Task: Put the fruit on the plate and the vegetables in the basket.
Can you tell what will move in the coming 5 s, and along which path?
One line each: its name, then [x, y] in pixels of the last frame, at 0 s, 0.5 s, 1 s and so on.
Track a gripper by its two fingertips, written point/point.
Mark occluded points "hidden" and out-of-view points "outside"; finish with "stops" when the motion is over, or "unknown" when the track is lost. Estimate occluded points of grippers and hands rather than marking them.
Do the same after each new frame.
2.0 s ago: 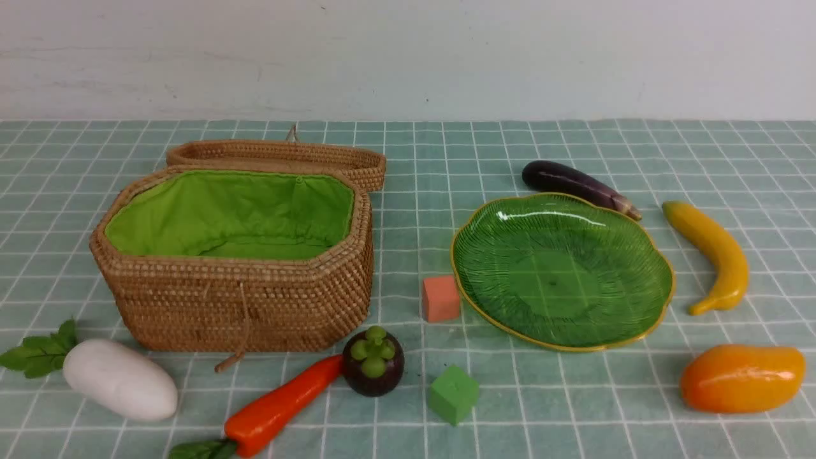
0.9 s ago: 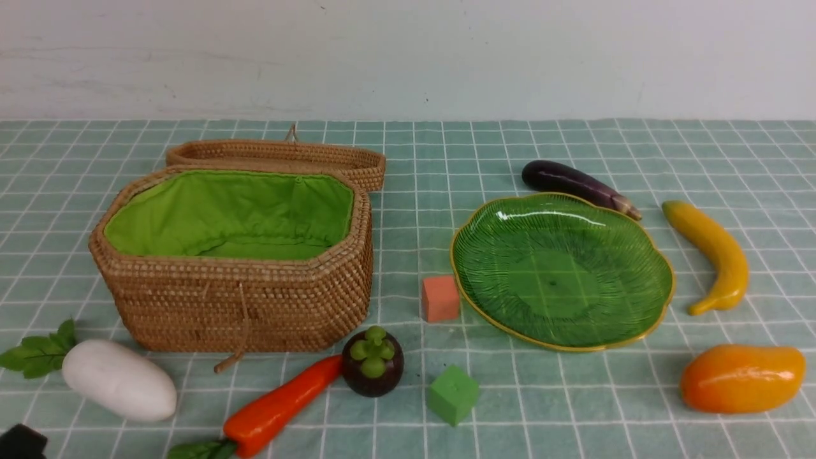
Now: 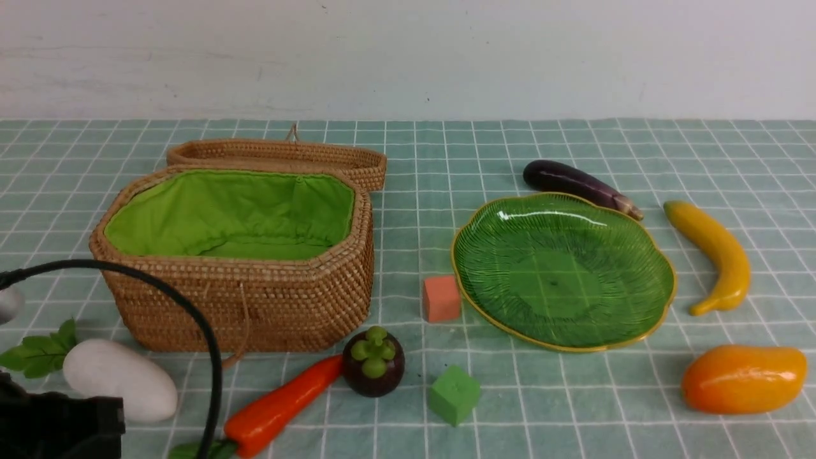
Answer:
white radish with green leaves: [112, 376] [112, 376] [112, 376] [106, 385] [84, 340] [55, 254] [144, 179] [231, 173] hidden hidden hidden
orange carrot: [270, 413] [270, 413] [270, 413] [270, 413] [270, 413] [270, 413] [270, 413] [270, 413] [270, 413] [270, 413] [253, 393]
robot's left gripper: [109, 450]/[109, 450] [28, 432]/[28, 432] [82, 388]/[110, 369] [83, 406]/[139, 353] [92, 423]/[140, 382] [21, 364]/[85, 331] [187, 151]/[213, 204] [219, 157]/[234, 205] [194, 147]/[232, 194] [257, 436]/[263, 443] [248, 399]/[284, 433]

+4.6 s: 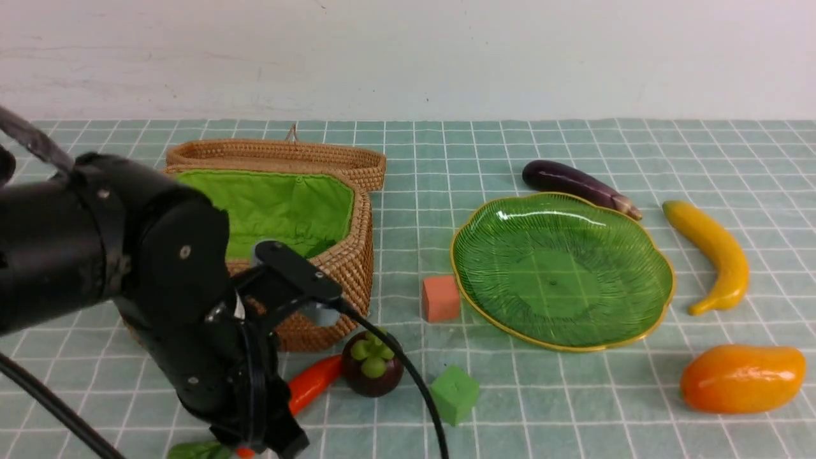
orange carrot: [270, 413] [248, 388] [226, 363] [233, 324] [247, 281] [259, 246] stops
dark purple mangosteen: [372, 361] [372, 361] [372, 361] [372, 361] [372, 361] [372, 361] [372, 361] [372, 361] [372, 361] [450, 328] [540, 289]
robot's left gripper: [250, 426]/[264, 442] [247, 409]/[279, 442] [209, 400]/[238, 429] [170, 171]/[175, 220] [224, 156]/[233, 207] [213, 195]/[246, 232] [358, 375]/[386, 397] [367, 331]/[409, 377] [365, 340]/[402, 387] [358, 339]/[396, 380] [533, 234]/[580, 268]

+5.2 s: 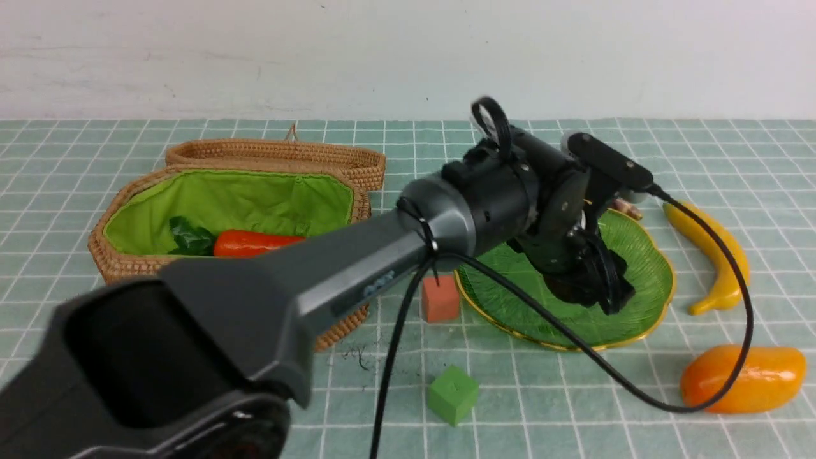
dark purple mangosteen: [576, 274] [571, 290] [566, 306] [529, 294] [515, 289] [531, 295] [538, 299] stops
orange mango: [742, 379] [742, 379] [742, 379] [742, 379] [748, 379] [761, 377] [716, 319] [622, 251] [611, 263] [593, 260] [594, 257]
yellow banana: [719, 255] [719, 255] [719, 255] [719, 255] [719, 255] [719, 255] [719, 255] [719, 255] [719, 255] [719, 255] [690, 248]
robot's left gripper: [557, 255]/[599, 287] [538, 254]/[586, 294] [511, 121]/[523, 125] [300, 267]/[300, 267] outside outside [211, 417]/[211, 418] [221, 317]/[221, 317] [219, 314]/[220, 314] [219, 314]/[219, 314] [223, 321]/[224, 321]
robot's right gripper: outside outside outside outside [749, 339]/outside [716, 380]/[781, 420] [696, 288]/[759, 306] [584, 261]/[634, 263] [653, 209]/[706, 214] [710, 271]/[758, 280] [722, 276]/[753, 278]

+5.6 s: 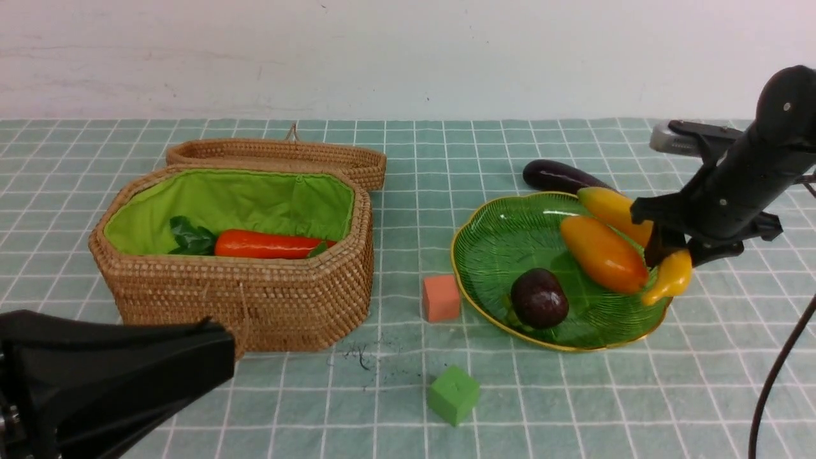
orange mango: [603, 254] [575, 264] [569, 260] stops
yellow banana: [650, 238] [621, 244] [609, 265] stops
purple eggplant: [579, 186] [579, 186] [579, 186] [579, 186] [575, 180] [588, 179] [600, 177] [612, 120] [423, 104] [236, 185] [245, 247]
robot's left gripper: [225, 350]/[226, 351] [225, 356]/[226, 358] [223, 323]/[225, 325] [239, 324]/[241, 326] [244, 275]/[248, 278] [244, 270]/[248, 274] [243, 268]/[249, 272] [253, 274]/[259, 279] [53, 229]/[61, 229] [29, 242]/[37, 243] [62, 281]/[69, 285]
robot's right gripper: [646, 259]/[677, 262] [619, 262]/[649, 263] [636, 208]/[680, 204] [586, 151]/[613, 143] [575, 175]/[603, 167] [588, 180]/[619, 173] [606, 201]/[636, 192] [635, 171]/[655, 166] [392, 45]/[410, 36] [253, 212]/[288, 174] [403, 36]/[426, 25]

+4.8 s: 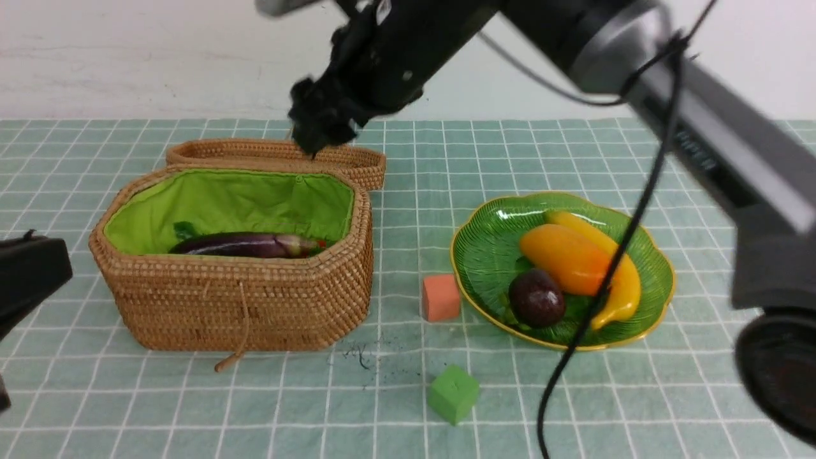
robot's left gripper: [53, 256]/[61, 258] [53, 361]/[59, 366] [130, 449]/[137, 455] outside outside outside outside [11, 440]/[11, 440] outside stops
robot's right gripper: [306, 140]/[352, 112] [615, 140]/[615, 140] [781, 396]/[783, 396] [793, 375]/[795, 375] outside outside stops

